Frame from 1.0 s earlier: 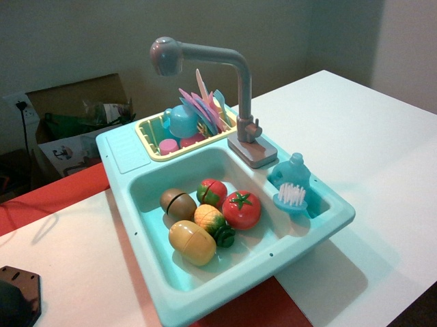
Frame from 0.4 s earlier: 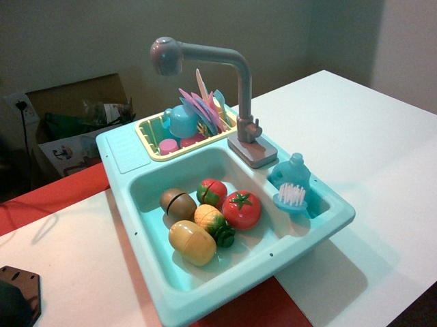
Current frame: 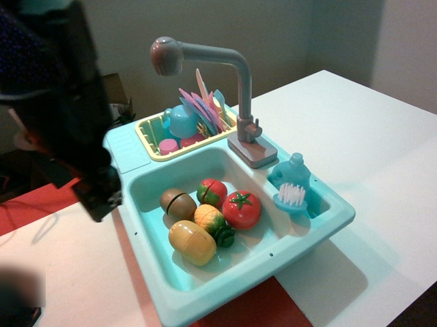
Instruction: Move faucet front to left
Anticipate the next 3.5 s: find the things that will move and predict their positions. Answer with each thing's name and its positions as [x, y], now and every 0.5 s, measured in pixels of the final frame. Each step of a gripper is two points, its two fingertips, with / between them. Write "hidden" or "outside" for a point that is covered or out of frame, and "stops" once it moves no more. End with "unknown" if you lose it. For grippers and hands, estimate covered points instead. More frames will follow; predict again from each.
gray toy faucet: [213, 76] [213, 76] [213, 76] [213, 76] [212, 75] [211, 72] [216, 64] [210, 67]
black robot gripper: [58, 189]/[98, 221] [91, 160]/[131, 184] [121, 156]/[161, 178] [159, 160]/[198, 182] [161, 148]/[199, 167] [142, 124]/[177, 138] [115, 101]/[149, 110] [61, 87]/[94, 94]

